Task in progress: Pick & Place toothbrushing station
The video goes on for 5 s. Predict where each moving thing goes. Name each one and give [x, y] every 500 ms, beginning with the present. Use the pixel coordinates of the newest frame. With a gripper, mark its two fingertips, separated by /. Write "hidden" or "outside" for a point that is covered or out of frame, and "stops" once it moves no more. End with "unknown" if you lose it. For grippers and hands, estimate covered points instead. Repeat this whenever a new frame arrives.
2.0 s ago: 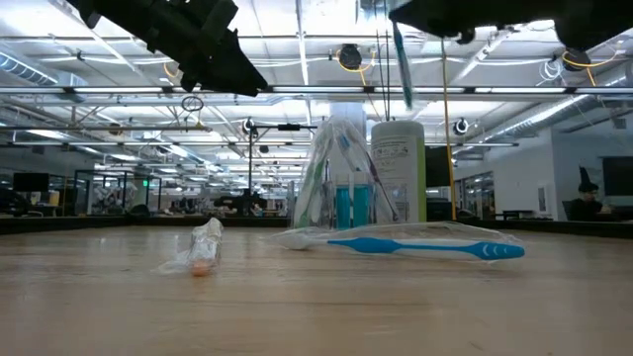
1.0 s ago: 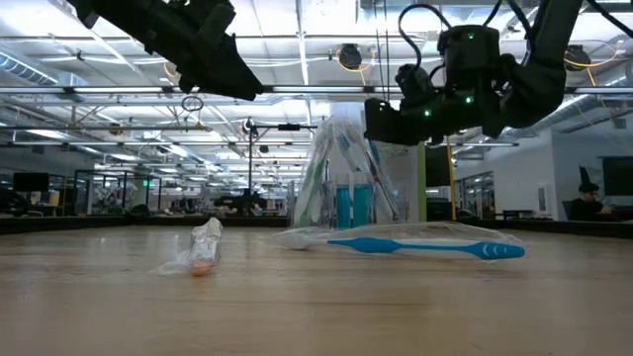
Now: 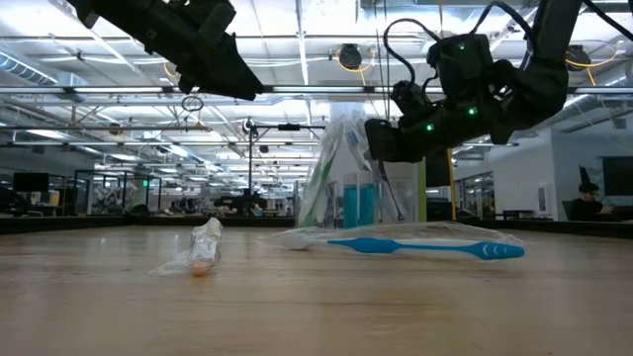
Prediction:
wrapped orange toothbrush: [204, 249] [204, 249] [204, 249] [204, 249] [204, 249] [204, 249] [204, 249] [204, 250] [198, 249] [181, 246] [182, 225]
robot's left gripper: [256, 97]/[264, 90] [255, 96]/[259, 87] [240, 67]/[237, 51] [257, 101]/[254, 87] [314, 132]/[311, 126] [307, 151]/[297, 146] [248, 209]/[244, 204] [192, 226]/[210, 219] [212, 248]/[231, 243] [215, 249]/[226, 247] [228, 241]/[232, 240]
robot's right gripper: [367, 158]/[370, 158] [371, 128]/[380, 129] [377, 80]/[385, 83] [371, 43]/[374, 49] [373, 50]/[377, 56] [373, 55]/[377, 61] [374, 58]/[377, 63] stops

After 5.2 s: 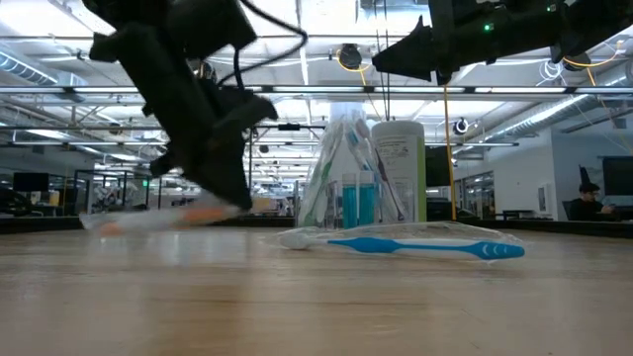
wrapped orange toothbrush: [184, 216] [246, 156] [308, 122] [315, 126] [319, 158] [319, 167] stops
robot's left gripper: [245, 211]/[245, 211] [295, 91]/[297, 90] [315, 94]/[316, 93] [323, 95]/[324, 94] [329, 119]/[331, 119] [326, 144]/[328, 145] [326, 144]/[332, 145] [294, 99]/[306, 94] [172, 42]/outside outside outside
robot's right gripper: [374, 62]/[378, 67] [374, 63]/[378, 68] [374, 64]/[378, 68] [374, 65]/[378, 69] [374, 65]/[378, 69] [375, 66]/[378, 70] [375, 72]/[379, 76] [375, 75]/[380, 80] [375, 73]/[380, 79] stops

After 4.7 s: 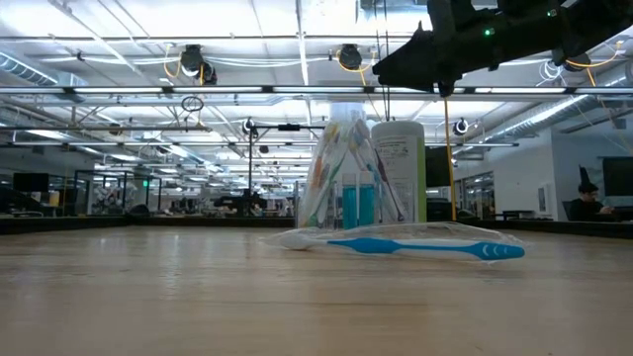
small blue mouthwash bottle: hidden hidden hidden hidden hidden [196, 90] [250, 97] [305, 104] stops
robot's left gripper: outside outside outside outside outside [196, 101]/[182, 104] [290, 84]/[281, 97] [294, 92]/[286, 105] stops
robot's right gripper: [374, 70]/[380, 79] [374, 66]/[379, 75] [374, 64]/[379, 74] [373, 64]/[379, 73] [373, 59]/[378, 69] [373, 36]/[372, 53] [367, 75]/[370, 101] [327, 76]/[331, 105] [294, 84]/[300, 112] [296, 95]/[300, 110] [297, 99]/[300, 110]

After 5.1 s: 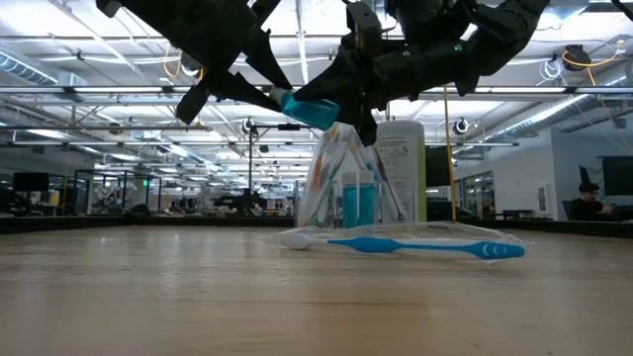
small blue mouthwash bottle: [305, 108] [306, 111] [329, 86] [369, 74] [380, 66] [377, 71] [370, 86] [371, 89] [371, 90] [370, 86] [367, 84]
robot's left gripper: [293, 93]/[283, 108] [297, 84]/[282, 111] [287, 47]/[278, 70] [260, 25]/[266, 24] [285, 45]/[291, 30] [318, 72]/[323, 54] [331, 57]/[333, 41] [346, 76]/[347, 63] [352, 71]/[351, 56] [353, 69]/[352, 54] [358, 61]/[357, 44]
robot's right gripper: [298, 99]/[300, 110] [298, 101]/[301, 112] [322, 80]/[324, 90] [361, 73]/[365, 80] [375, 60]/[378, 69] [371, 62]/[373, 70] [364, 76]/[365, 84] [364, 80]/[364, 88] [364, 84]/[364, 91] [364, 80]/[364, 88] [359, 73]/[358, 80]

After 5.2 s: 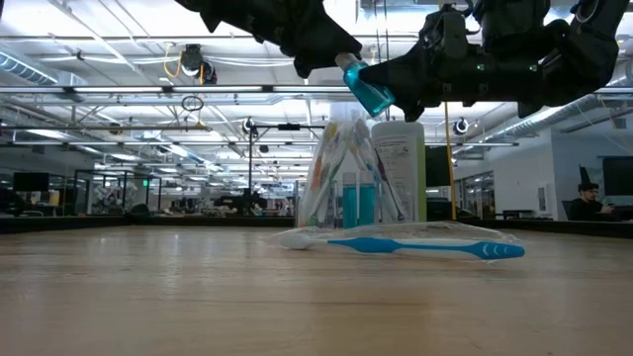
small blue mouthwash bottle: [365, 84] [365, 84] [361, 91] [356, 99] [351, 107] [355, 131] [356, 156] [354, 181] [352, 202] stops
robot's left gripper: [358, 60]/[357, 47] [353, 71]/[353, 60] [351, 74]/[350, 65] [350, 75]/[350, 69] [340, 93]/[341, 89] [345, 105]/[347, 103] [341, 135]/[344, 135] [333, 146]/[334, 147] [334, 144]/[335, 147] [310, 81]/[309, 78] [256, 75]/[250, 68]
robot's right gripper: [359, 76]/[358, 83] [359, 75]/[358, 82] [359, 75]/[358, 83] [359, 77]/[358, 84] [363, 93]/[365, 104] [393, 79]/[396, 90] [394, 82]/[397, 91] [394, 83]/[397, 92] [394, 83]/[397, 92] [394, 79]/[393, 90] [353, 61]/[350, 76]

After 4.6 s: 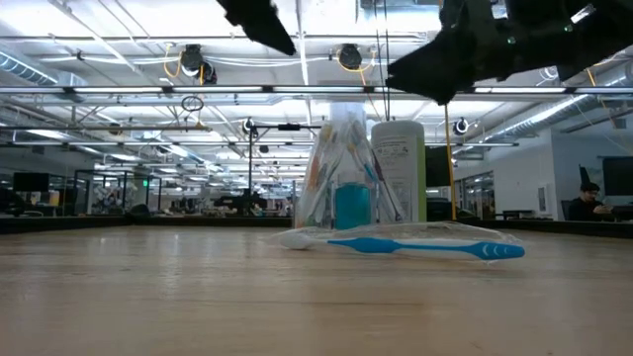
wrapped blue and white toothbrush: [401, 244] [401, 244] [401, 244] [399, 241] [392, 197] [378, 75] [384, 106] [385, 132] [379, 151] [390, 168] [394, 173]
robot's left gripper: [297, 59]/[295, 54] [257, 81]/[251, 75] [250, 90]/[243, 84] [247, 92]/[240, 87] [247, 93]/[240, 87] [245, 94]/[238, 88] [254, 85]/[247, 79] [255, 84]/[249, 78] [253, 86]/[246, 80] stops
robot's right gripper: [390, 71]/[389, 83] [338, 68]/[336, 84] [321, 208]/[328, 214] [325, 257]/[332, 253] [327, 208]/[327, 208] [344, 39]/[345, 40] [377, 66]/[378, 66] [368, 110]/[369, 111] [359, 125]/[360, 125] [364, 141]/[365, 141] [364, 154]/[365, 154]

